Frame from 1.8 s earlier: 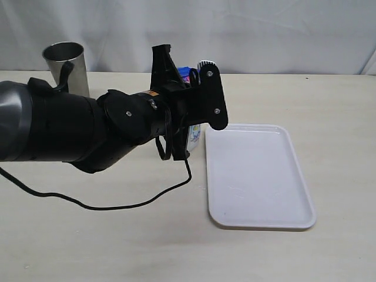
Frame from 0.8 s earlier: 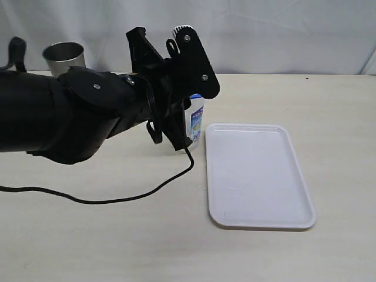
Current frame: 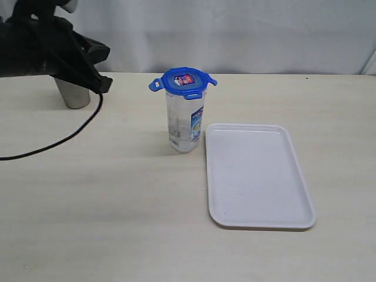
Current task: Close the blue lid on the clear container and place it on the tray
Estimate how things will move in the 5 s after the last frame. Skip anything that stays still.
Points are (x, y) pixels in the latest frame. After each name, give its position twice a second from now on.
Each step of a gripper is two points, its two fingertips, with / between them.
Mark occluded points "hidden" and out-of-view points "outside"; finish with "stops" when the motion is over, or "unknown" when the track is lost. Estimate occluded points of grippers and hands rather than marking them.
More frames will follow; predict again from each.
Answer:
robot's left gripper: (109, 49)/(109, 49) (124, 72)/(124, 72) (137, 68)/(137, 68) (140, 78)/(140, 78) (141, 80)/(141, 80) (139, 80)/(139, 80) (139, 80)/(139, 80) (139, 81)/(139, 81) (139, 81)/(139, 81) (142, 74)/(142, 74) (151, 77)/(151, 77)
robot's right gripper: outside outside outside outside (361, 102)/(364, 102) (259, 112)/(261, 111) (275, 100)/(277, 99) (295, 75)/(298, 75) (265, 75)/(267, 74) (239, 110)/(240, 109) (224, 115)/(225, 114)

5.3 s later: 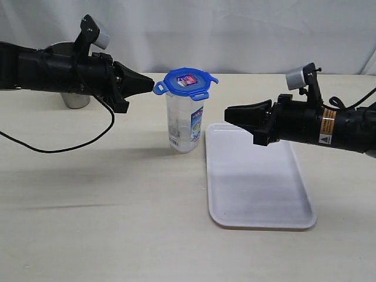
robot's left gripper: (153, 83)/(153, 83) (153, 83)/(153, 83) (153, 83)/(153, 83) (153, 84)/(153, 84) (152, 84)/(152, 84) (155, 84)/(155, 84) (157, 87)/(157, 87) (156, 81)/(156, 81) (160, 68)/(160, 68) (164, 65)/(164, 65) (169, 68)/(169, 68)
robot's right gripper: (225, 113)/(226, 112) (227, 88)/(228, 87) (222, 83)/(223, 83) (216, 81)/(217, 81) (207, 86)/(208, 86) (207, 88)/(208, 88) (208, 88)/(209, 88) (221, 80)/(222, 80) (220, 81)/(221, 81) (219, 89)/(220, 89) (218, 89)/(219, 89)

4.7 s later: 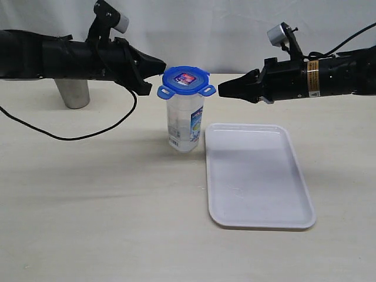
robot's left gripper: (165, 65)/(165, 65) (169, 69)/(169, 69) (168, 63)/(168, 63) (133, 64)/(133, 64) (95, 94)/(95, 94) (18, 48)/(18, 48) (108, 113)/(120, 121) (141, 116)/(168, 146) (163, 107)/(189, 137) (183, 96)/(209, 126) (184, 97)/(212, 125)
robot's right gripper: (218, 89)/(219, 89) (218, 89)/(219, 89) (218, 89)/(219, 89) (245, 77)/(246, 76) (251, 86)/(252, 85) (248, 87)/(249, 86) stops

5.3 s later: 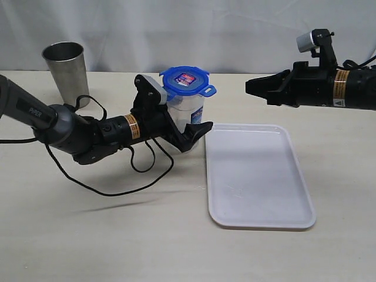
blue lid: (186, 81) (189, 83) (176, 94) (164, 106) (156, 113) stops
clear plastic container: (185, 116) (187, 118) (176, 129) (164, 140) (157, 147) stops
robot's left gripper: (184, 98)/(211, 125) (188, 103)/(206, 124) (180, 117)/(188, 143) (172, 131)/(172, 160) (173, 132)/(171, 162) (173, 132)/(171, 162) (173, 132)/(171, 162) (173, 132)/(171, 162) (172, 131)/(171, 162) (166, 130)/(165, 159) (171, 131)/(169, 161)
robot's right gripper: (246, 86)/(247, 86) (246, 86)/(247, 86) (248, 77)/(249, 77) (227, 65)/(239, 65) outside/(232, 7) (264, 36)/(293, 25) (177, 82)/(201, 84) (171, 107)/(193, 108) (162, 110)/(182, 112) (151, 117)/(164, 121) (157, 111)/(178, 112)

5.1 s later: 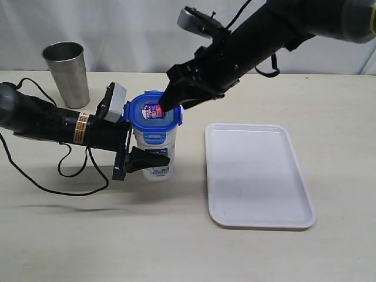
blue lid: (154, 113) (154, 113) (154, 113) (153, 111) (152, 107) (150, 103) (149, 100) (150, 102) (153, 120) (157, 139) (157, 143)
clear plastic container: (156, 145) (156, 145) (156, 145) (156, 144) (154, 141) (153, 137) (152, 135) (152, 135) (156, 144) (159, 150) (159, 151)
robot's left gripper: (172, 132)/(170, 161) (172, 132)/(170, 161) (172, 132)/(170, 161) (172, 132)/(170, 161) (171, 130)/(171, 159) (168, 125)/(170, 153) (165, 122)/(169, 149) (164, 121)/(169, 147) (172, 131)/(169, 164) (180, 139)/(172, 175) (181, 141)/(172, 177)
robot's right gripper: (161, 101)/(182, 100) (156, 68)/(172, 56) (140, 113)/(146, 85) (148, 126)/(152, 99) (153, 133)/(154, 107) (154, 133)/(154, 110) (152, 127)/(152, 107) (151, 126)/(150, 107) (142, 109)/(151, 81) (167, 112)/(178, 89) (158, 128)/(164, 106)

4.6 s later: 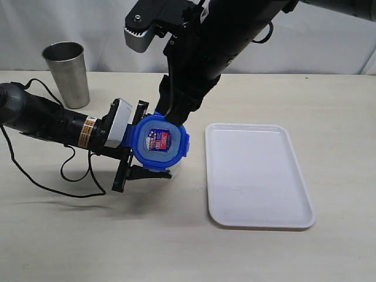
blue lid: (159, 142) (157, 143) (156, 147) (163, 141) (175, 130) (182, 121) (182, 118) (183, 117) (186, 118) (189, 119) (177, 112)
clear plastic container: (160, 151) (159, 152) (159, 153) (160, 150) (163, 145) (164, 142) (164, 141) (165, 141) (165, 140) (166, 138) (165, 141)
robot's left gripper: (181, 140)/(172, 176) (181, 141)/(172, 177) (181, 143)/(171, 179) (180, 142)/(170, 179) (178, 133)/(176, 165) (178, 131)/(177, 162) (177, 129)/(177, 160) (176, 129)/(177, 158) (175, 129)/(176, 158) (174, 127)/(176, 156) (178, 127)/(179, 157)
robot's right gripper: (163, 105)/(172, 81) (157, 128)/(163, 107) (157, 141)/(165, 127) (166, 141)/(173, 129) (187, 91)/(197, 82) (148, 87)/(170, 86) (143, 92)/(167, 88) (151, 103)/(171, 99) (153, 114)/(173, 107) (161, 119)/(176, 111) (144, 62)/(163, 51)

